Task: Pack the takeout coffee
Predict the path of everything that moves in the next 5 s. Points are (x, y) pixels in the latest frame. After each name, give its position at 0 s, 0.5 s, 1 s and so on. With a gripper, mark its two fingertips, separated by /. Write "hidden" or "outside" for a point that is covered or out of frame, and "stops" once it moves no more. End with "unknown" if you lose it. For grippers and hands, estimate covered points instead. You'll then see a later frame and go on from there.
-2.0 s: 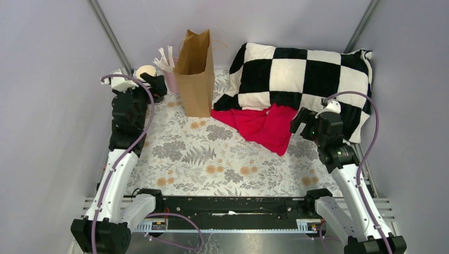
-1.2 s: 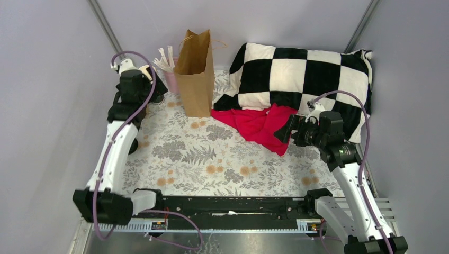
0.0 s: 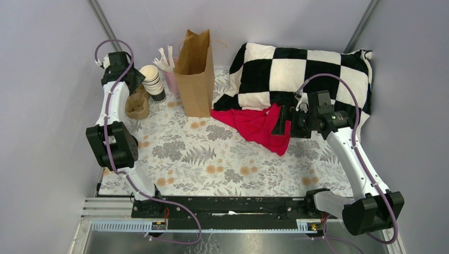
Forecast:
black paper coffee cup: (151, 76) (151, 76) (151, 76) (151, 76) (151, 76) (151, 76) (151, 75) (150, 72) (147, 68) (149, 70) (194, 132)
robot's left gripper: (134, 89)/(141, 80) (131, 78)/(138, 69) (135, 78)/(140, 73) (137, 77)/(139, 75) (139, 78)/(140, 77) (139, 75)/(139, 74) (139, 77)/(140, 76) (139, 75)/(139, 74) (137, 71)/(137, 71) (124, 58)/(124, 58) (183, 130)/(183, 130)

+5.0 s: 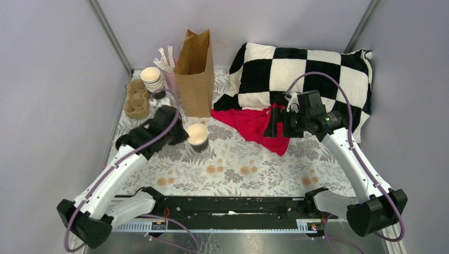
black paper coffee cup: (198, 137) (229, 154) stops
robot's left gripper: (187, 134)/(187, 134) (220, 148)/(220, 148) (208, 147)/(220, 146) (141, 130)/(150, 121) (131, 135)/(137, 129) (133, 137)/(135, 135) (133, 136)/(134, 136) (133, 138)/(133, 138) (130, 138)/(130, 138) (133, 137)/(133, 137) (133, 138)/(135, 136)
robot's right gripper: (264, 135)/(282, 135) (268, 142)/(285, 142) (268, 143)/(285, 142) (266, 148)/(283, 148) (260, 155)/(277, 152) stops

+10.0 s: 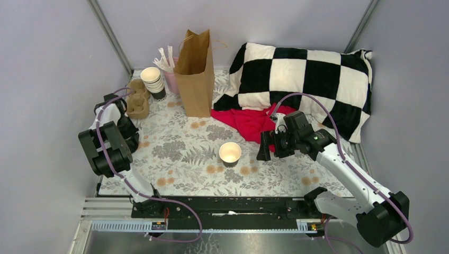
robot's left gripper: (134, 144)/(137, 142) (134, 143)/(136, 142) (134, 141)/(134, 141) (135, 139)/(136, 138) (133, 142)/(140, 138) (136, 144)/(144, 139) (140, 142)/(144, 139) (142, 141)/(144, 139) (141, 139)/(142, 138) stops

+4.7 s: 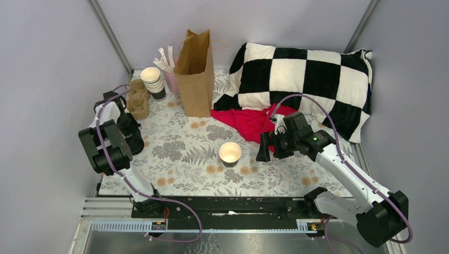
black plastic lid: (133, 143) (132, 142) (134, 137) (141, 122) (165, 112) (197, 105) (216, 109) (220, 118) (222, 121) stops
robot's left gripper: (141, 138)/(141, 138) (135, 136)/(135, 136) (139, 133)/(139, 133) (146, 123)/(146, 123) (182, 96)/(182, 96) (210, 94)/(210, 94) (212, 114)/(212, 114) (216, 120)/(216, 120) (217, 121)/(217, 121) (219, 123)/(219, 123) (221, 124)/(221, 124)
robot's right gripper: (257, 159)/(273, 155) (257, 159)/(273, 155) (257, 159)/(273, 155) (257, 159)/(273, 156) (255, 147)/(271, 143) (241, 126)/(252, 124) (235, 111)/(239, 110) (228, 118)/(233, 118) (225, 120)/(229, 121) stops

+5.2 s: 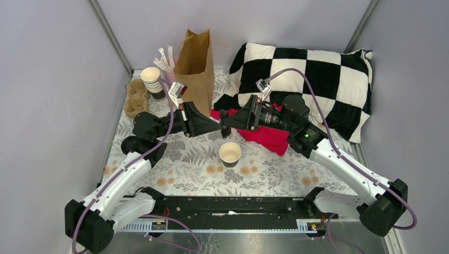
black plastic lid: (224, 123) (225, 123) (225, 124) (231, 137) (232, 148) (232, 150) stops
robot's left gripper: (222, 125)/(222, 125) (222, 125)/(222, 125) (223, 124)/(222, 125) (201, 130)/(212, 130) (191, 148)/(206, 145) (192, 150)/(207, 147) (191, 149)/(205, 146) (191, 149)/(205, 146) (191, 149)/(205, 146) (191, 150)/(206, 147) (195, 150)/(209, 147)
robot's right gripper: (222, 121)/(228, 123) (222, 120)/(227, 122) (222, 121)/(227, 122) (229, 137)/(242, 133) (227, 152)/(242, 141) (225, 152)/(241, 141) (222, 153)/(238, 142) (223, 156)/(238, 145) (223, 156)/(238, 144) (222, 155)/(237, 143) (219, 151)/(236, 138)

